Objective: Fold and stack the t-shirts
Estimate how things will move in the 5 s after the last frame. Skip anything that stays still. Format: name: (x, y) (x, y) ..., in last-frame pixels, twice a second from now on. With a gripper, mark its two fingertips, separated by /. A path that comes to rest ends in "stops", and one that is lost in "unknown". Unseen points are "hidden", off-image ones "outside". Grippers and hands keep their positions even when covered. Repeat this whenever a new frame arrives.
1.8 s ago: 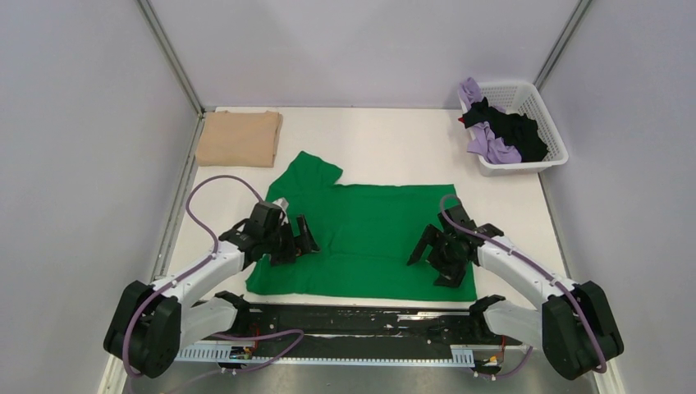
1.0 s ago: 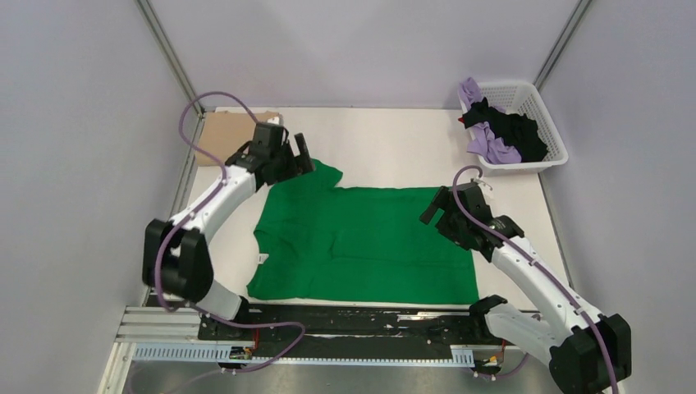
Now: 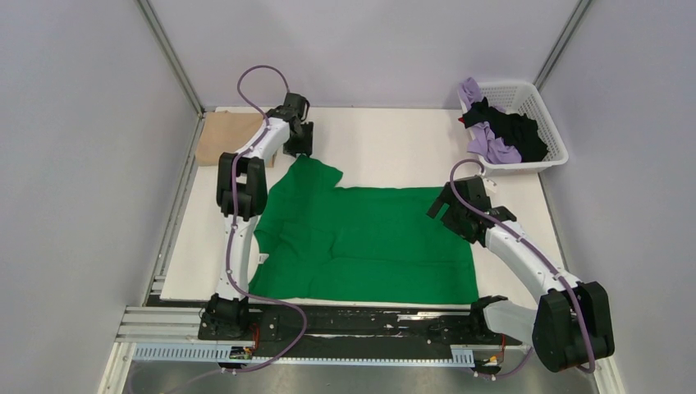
green t-shirt: (360, 239) (360, 239) (360, 239) (360, 240) (361, 241) (362, 242) (363, 247) (364, 259) stops
robot's left gripper: (298, 156)/(310, 156) (307, 160)/(307, 160) (308, 167)/(308, 167) (310, 162)/(310, 162) (307, 166)/(307, 166) (303, 173)/(303, 173) (295, 188)/(295, 188) (284, 223)/(284, 223) (283, 249)/(283, 249) (275, 285)/(303, 278) (295, 249)/(323, 244)
robot's right gripper: (431, 213)/(457, 231) (433, 213)/(459, 230) (436, 186)/(461, 203) (439, 177)/(456, 185) (444, 184)/(455, 188) (451, 189)/(451, 189) (455, 205)/(456, 205) (462, 221)/(463, 221) (460, 236)/(462, 237) (450, 233)/(481, 248) (445, 222)/(476, 240)

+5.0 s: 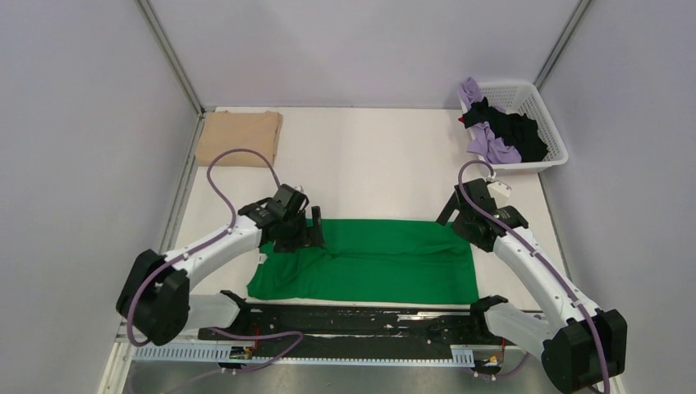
green t-shirt: (364, 260) (368, 266) (369, 268) (369, 266) (375, 226) (373, 216) (356, 211) stops
robot's left gripper: (296, 249)/(324, 245) (315, 268)/(342, 271) (291, 255)/(321, 253) (288, 250)/(314, 238) (318, 169)/(338, 154) (359, 131)/(370, 115) (372, 124)/(381, 108) (374, 126)/(384, 111) (366, 112)/(385, 102) (307, 192)/(333, 186) (288, 246)/(313, 238)
robot's right gripper: (445, 222)/(475, 239) (444, 218)/(474, 236) (439, 217)/(469, 232) (413, 220)/(440, 231) (406, 232)/(434, 242) (370, 263)/(396, 262) (336, 268)/(360, 263) (334, 265)/(356, 255) (347, 261)/(367, 248) (339, 285)/(359, 273) (338, 284)/(358, 272)

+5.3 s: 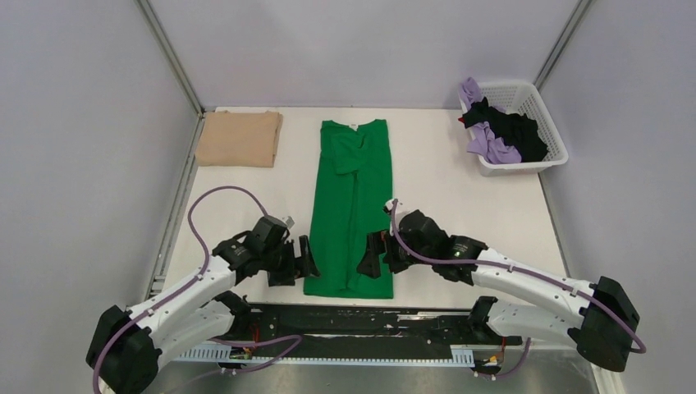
green t-shirt: (352, 210) (352, 210) (352, 210) (353, 201) (353, 183) (353, 176) (353, 175) (353, 175) (353, 175) (353, 175) (355, 182)
robot's left gripper: (295, 282)/(320, 275) (306, 291)/(317, 288) (315, 290)/(315, 290) (329, 260)/(329, 260) (330, 202)/(330, 202) (330, 178)/(330, 178) (326, 175)/(331, 173) (311, 176)/(333, 168) (296, 222)/(319, 213) (310, 221)/(320, 217) (323, 216)/(323, 216)
robot's right gripper: (358, 270)/(382, 261) (377, 294)/(393, 291) (382, 295)/(383, 295) (378, 260)/(379, 260) (379, 211)/(380, 211) (385, 188)/(385, 188) (384, 181)/(388, 182) (376, 176)/(402, 178) (380, 213)/(403, 217) (378, 223)/(389, 223) (386, 223)/(388, 223)

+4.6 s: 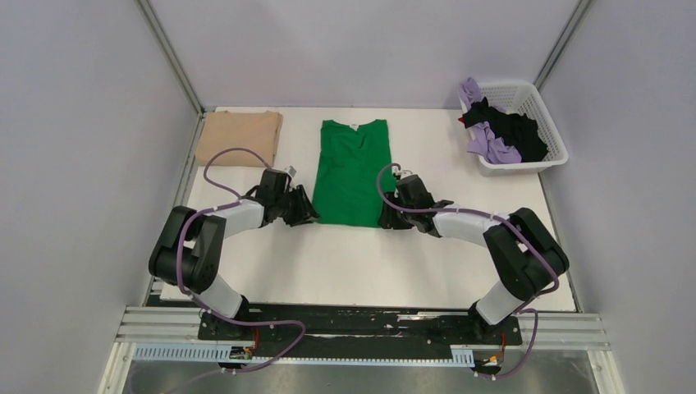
green t-shirt: (353, 175) (355, 184) (353, 191) (350, 197) (348, 197) (348, 195) (349, 191) stops
robot's left gripper: (313, 220)/(320, 217) (322, 219)/(322, 219) (314, 226)/(314, 226) (302, 212)/(302, 212) (302, 195)/(302, 195) (308, 175)/(308, 175) (312, 167)/(313, 166) (310, 160)/(330, 149) (329, 165)/(347, 154) (327, 163)/(345, 151) (303, 165)/(327, 155)
robot's right gripper: (380, 222)/(389, 222) (389, 225)/(390, 225) (387, 222)/(388, 221) (377, 207)/(378, 207) (382, 198)/(382, 198) (386, 183)/(386, 184) (384, 174)/(385, 174) (382, 159)/(398, 168) (363, 159)/(378, 168) (370, 160)/(383, 171) (386, 150)/(404, 160)

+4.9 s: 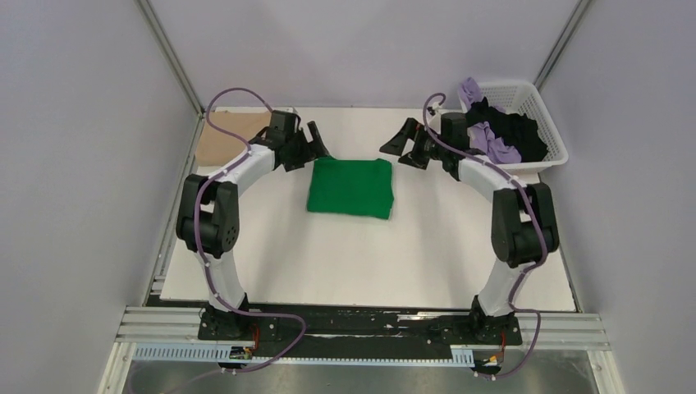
green t-shirt: (350, 188) (350, 188) (345, 185) (333, 176) (300, 158) (263, 137) (258, 129) (253, 131) (246, 136) stops
robot's left gripper: (305, 165)/(329, 154) (304, 184)/(327, 177) (332, 184)/(340, 183) (319, 169)/(319, 169) (268, 139)/(268, 139) (249, 110)/(249, 110) (246, 99)/(246, 99) (234, 104)/(234, 104) (218, 117)/(227, 118) (211, 121)/(237, 114) (256, 167)/(284, 156)
robot's right gripper: (382, 149)/(399, 159) (436, 169)/(462, 183) (449, 173)/(476, 189) (451, 174)/(478, 190) (448, 179)/(476, 193) (448, 179)/(476, 194) (447, 180)/(476, 195) (446, 183)/(474, 198) stops

